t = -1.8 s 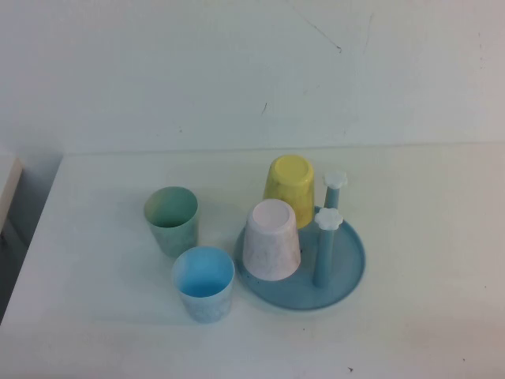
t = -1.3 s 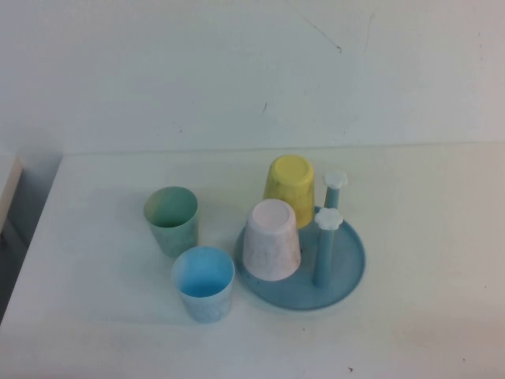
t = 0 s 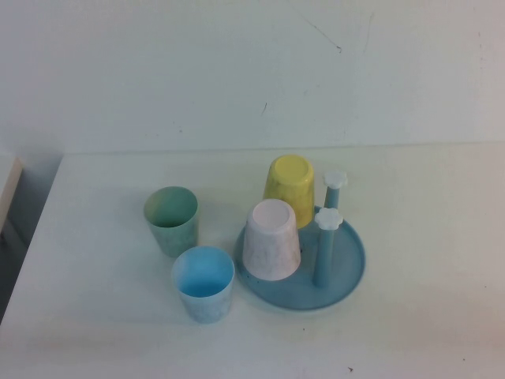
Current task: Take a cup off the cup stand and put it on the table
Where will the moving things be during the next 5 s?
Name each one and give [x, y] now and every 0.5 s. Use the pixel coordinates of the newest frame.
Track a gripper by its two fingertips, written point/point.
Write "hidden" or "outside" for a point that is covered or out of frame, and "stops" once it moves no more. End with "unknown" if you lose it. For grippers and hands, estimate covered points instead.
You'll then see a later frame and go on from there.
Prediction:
pink cup: [271, 240] [271, 240] [271, 240] [271, 240] [271, 240] [271, 240] [271, 240] [271, 240] [281, 215] [346, 133] [502, 22]
robot's left gripper: outside outside outside [31, 313]/[31, 313] [106, 208]/[106, 208] [229, 187]/[231, 188] [259, 188]/[302, 214] [253, 214]/[292, 237] [258, 208]/[290, 227] [313, 107]/[353, 120] outside

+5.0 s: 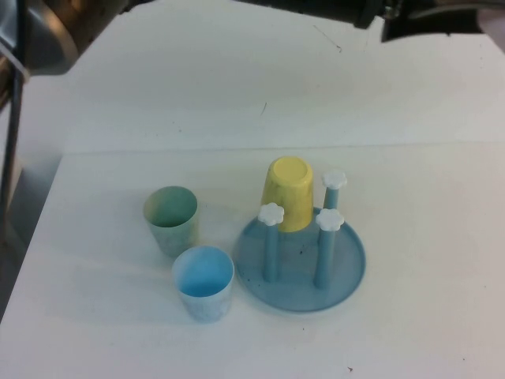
pink cup: [502, 22] hidden hidden hidden hidden [494, 212] [457, 246] [447, 257] stops
robot's left gripper: outside outside outside outside outside [343, 152]/[343, 152] [266, 248]/[267, 248] [241, 266]/[241, 266] [206, 234]/[207, 234] [57, 257]/[58, 257] outside
robot's right gripper: outside outside outside outside outside outside [445, 264]/[446, 263] [435, 268]/[438, 265] [430, 243]/[446, 230] outside outside

